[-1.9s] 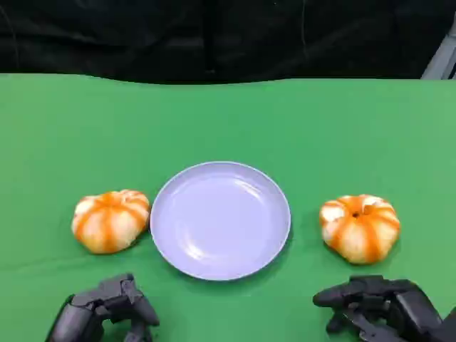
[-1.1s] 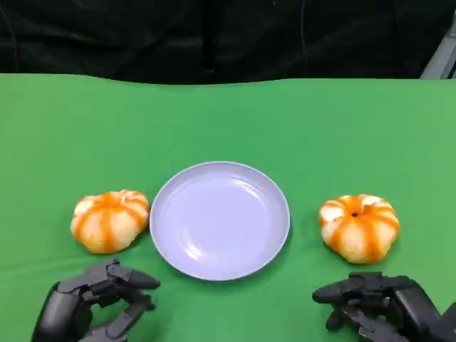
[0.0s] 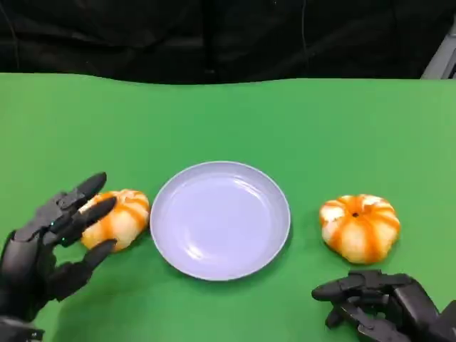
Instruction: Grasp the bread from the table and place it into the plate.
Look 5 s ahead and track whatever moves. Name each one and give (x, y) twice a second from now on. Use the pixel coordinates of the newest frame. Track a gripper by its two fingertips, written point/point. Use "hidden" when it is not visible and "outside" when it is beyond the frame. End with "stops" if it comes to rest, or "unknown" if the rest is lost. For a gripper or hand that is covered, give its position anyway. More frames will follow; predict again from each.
left gripper: (115, 242)/(105, 175) (126, 239)/(120, 173) (134, 256)/(133, 192) (136, 257)/(133, 190) (136, 257)/(132, 190) (134, 255)/(129, 190) (131, 252)/(125, 190) (128, 250)/(124, 191) (125, 248)/(126, 193) (122, 246)/(127, 195) (120, 243)/(126, 197)

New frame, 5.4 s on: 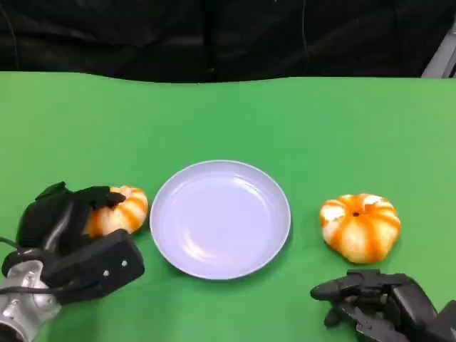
orange-striped bread bun: (111, 214) (108, 198) (110, 183) (141, 187) (181, 205) (203, 214) (210, 216) (215, 220) (216, 224) (219, 221) (223, 216)
left gripper: (118, 241)/(125, 198) (117, 227)/(121, 183) (120, 215)/(122, 170) (147, 221)/(152, 174) (182, 241)/(192, 194) (202, 249)/(217, 204) (207, 249)/(224, 205) (210, 252)/(230, 208) (210, 255)/(231, 213) (214, 252)/(230, 202) (221, 245)/(229, 185)

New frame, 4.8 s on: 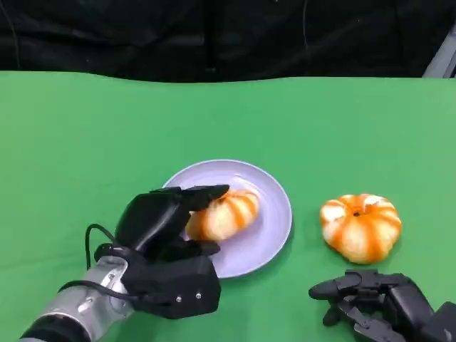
orange-striped bread bun: (222, 216) (224, 216) (228, 218) stops
left gripper: (219, 248)/(229, 187) (224, 242)/(229, 180) (228, 244)/(229, 175) (224, 240)/(221, 165) (209, 232)/(204, 153) (199, 230)/(195, 151) (180, 234)/(177, 157) (131, 245)/(130, 174) (113, 257)/(118, 196) (115, 270)/(128, 220) (117, 282)/(138, 245)

